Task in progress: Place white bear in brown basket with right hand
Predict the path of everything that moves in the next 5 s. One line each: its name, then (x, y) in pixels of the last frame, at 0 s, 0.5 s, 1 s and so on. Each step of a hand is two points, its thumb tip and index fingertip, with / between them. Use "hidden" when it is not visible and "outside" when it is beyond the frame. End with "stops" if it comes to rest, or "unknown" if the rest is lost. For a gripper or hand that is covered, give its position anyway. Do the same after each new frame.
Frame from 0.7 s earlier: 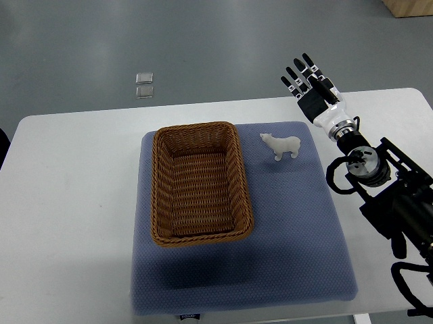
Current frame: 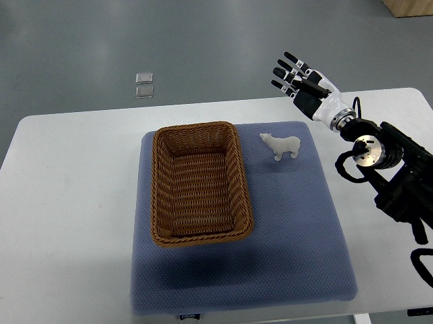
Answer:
white bear figurine: (281, 145) (281, 145) (281, 145) (281, 145) (260, 128) (239, 110) (218, 92) (173, 137) (174, 168) (183, 176) (186, 176)
black and white robot hand: (295, 82)/(286, 53) (288, 114)/(267, 80) (285, 140)/(261, 106) (285, 161)/(264, 131) (265, 143)/(247, 114) (245, 124)/(230, 97) (225, 106)/(212, 80) (183, 149)/(168, 125) (186, 178)/(169, 156) (198, 185)/(176, 159) (208, 174)/(181, 139)

